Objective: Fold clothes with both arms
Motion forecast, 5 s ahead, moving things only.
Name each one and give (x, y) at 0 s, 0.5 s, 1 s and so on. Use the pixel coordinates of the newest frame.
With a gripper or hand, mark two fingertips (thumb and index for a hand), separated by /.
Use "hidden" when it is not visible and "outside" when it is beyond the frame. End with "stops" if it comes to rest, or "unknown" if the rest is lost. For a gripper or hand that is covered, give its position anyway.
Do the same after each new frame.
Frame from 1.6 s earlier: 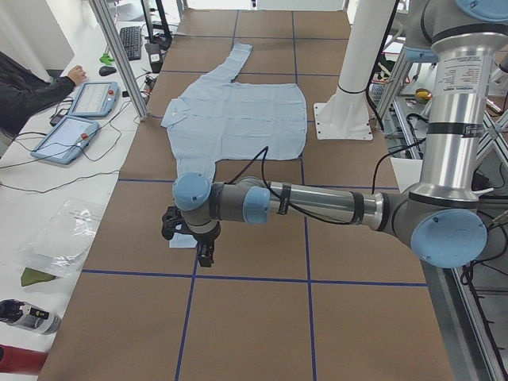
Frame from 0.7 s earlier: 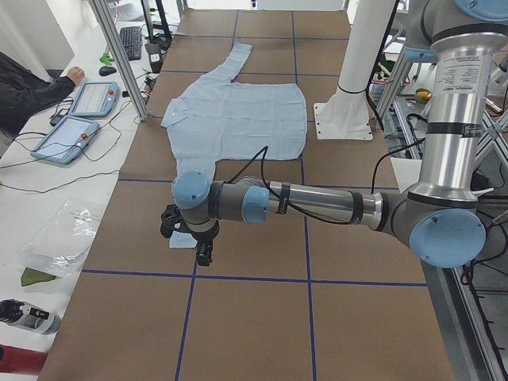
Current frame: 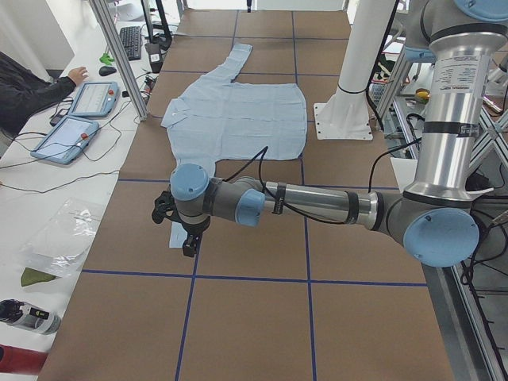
robot's left gripper: (194, 251)/(204, 225) (187, 249)/(199, 224) (183, 243)/(194, 218) stops
robot's right gripper: (249, 13)/(250, 7) (247, 25)/(247, 20) (248, 38)/(249, 33) (249, 43)/(249, 38) (249, 47)/(249, 41) (249, 48)/(249, 44) (249, 48)/(249, 44) (248, 46)/(248, 44) (249, 48)/(249, 45) (248, 47)/(249, 45) (246, 42)/(246, 42)

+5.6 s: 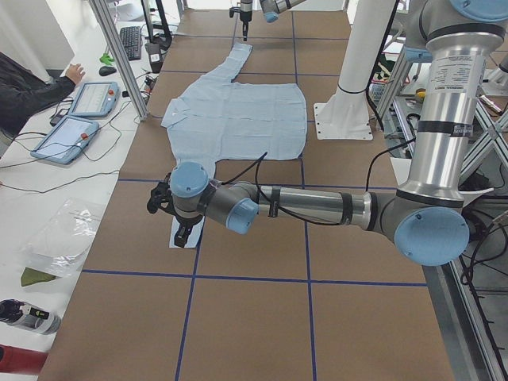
robot's right gripper: (246, 41)/(246, 41) (247, 45)/(247, 42) (248, 47)/(248, 43) (248, 47)/(248, 45) (248, 46)/(248, 46) (244, 43)/(244, 43) (232, 39)/(231, 39) (214, 49)/(214, 49) (202, 66)/(202, 66) (204, 87)/(204, 87) (206, 108)/(206, 108)

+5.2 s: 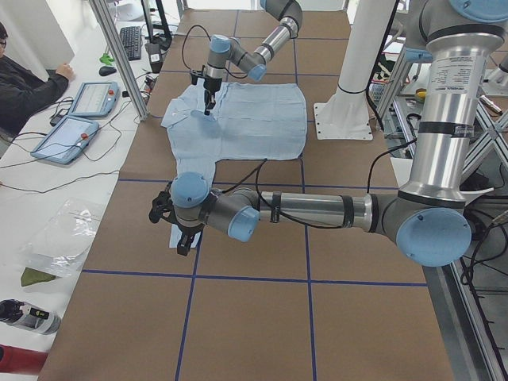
person's hand: (66, 64)/(72, 70) (58, 67)/(64, 73) (51, 69)/(58, 75) (50, 70)/(56, 75) (48, 71)/(54, 75) (47, 71)/(53, 75) (50, 71)/(56, 75) (71, 73)/(79, 77) (95, 76)/(107, 79) stops
robot's left gripper: (187, 248)/(197, 223) (186, 249)/(197, 223) (190, 236)/(197, 212) (195, 236)/(198, 215) (193, 247)/(195, 228) (193, 248)/(194, 234) (194, 248)/(195, 235) (195, 249)/(196, 238) (196, 250)/(196, 239) (196, 246)/(196, 243) (193, 234)/(193, 234)
robot's right gripper: (207, 115)/(207, 114) (209, 121)/(207, 115) (211, 112)/(209, 101) (212, 93)/(212, 83) (217, 74)/(217, 65) (219, 67)/(218, 59) stops

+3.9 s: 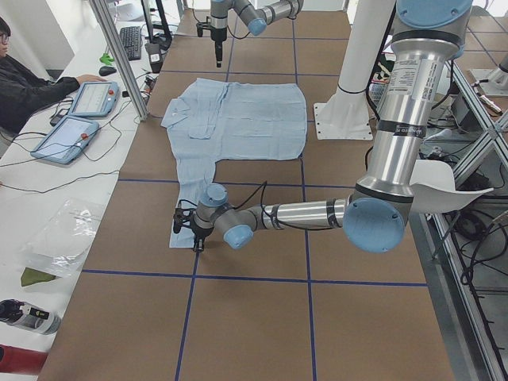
light blue long-sleeved shirt: (227, 132) (227, 131) (228, 130) (228, 129) (229, 128) (231, 125) (234, 121) stops
person's hand: (95, 76)/(106, 79) (96, 76)/(107, 79) (96, 76)/(108, 79) (97, 75)/(108, 79) (95, 74)/(106, 79) (93, 73)/(102, 78) (91, 72)/(99, 77) (90, 71)/(97, 76) (90, 71)/(97, 75) (77, 63)/(83, 70) (75, 62)/(81, 68)
robot's left gripper: (196, 250)/(196, 239) (196, 247)/(196, 242) (194, 238)/(194, 238) (187, 210)/(187, 209) (180, 157)/(180, 157) (193, 113)/(193, 113) (213, 77)/(213, 76) (222, 68)/(222, 68) (227, 72)/(227, 72) (234, 80)/(234, 80) (253, 89)/(252, 85)
robot's right gripper: (219, 67)/(218, 58) (219, 67)/(218, 58) (220, 67)/(219, 58) (222, 61)/(222, 53) (226, 49)/(225, 41) (231, 36)/(228, 28) stops

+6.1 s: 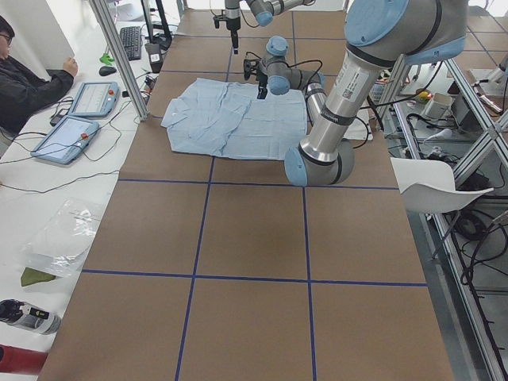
robot's left gripper: (258, 98)/(258, 82) (255, 109)/(255, 92) (256, 110)/(256, 93) (256, 110)/(257, 93) (256, 110)/(256, 93) (256, 110)/(256, 93) (256, 110)/(256, 93) (256, 110)/(256, 93) (256, 110)/(256, 93) (256, 110)/(256, 93) (257, 119)/(256, 103)
robot's right gripper: (237, 54)/(235, 47) (257, 72)/(256, 64) (282, 85)/(280, 76) (286, 89)/(285, 80) (288, 89)/(287, 83) (290, 89)/(289, 83) (291, 88)/(290, 84) (292, 88)/(292, 85) stops

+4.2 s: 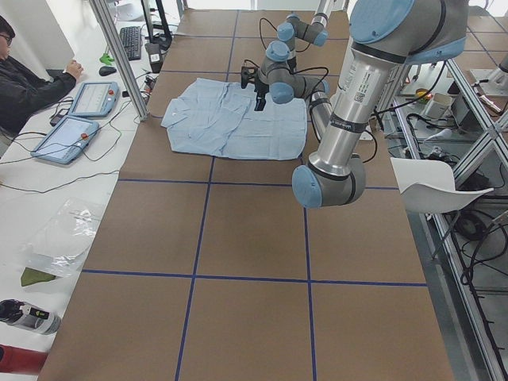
robot's left gripper: (256, 110)/(256, 93) (256, 111)/(256, 94) (259, 129)/(258, 112) (275, 148)/(274, 133) (287, 158)/(285, 143) (293, 159)/(290, 145) (293, 160)/(291, 148) (293, 162)/(290, 151) stops

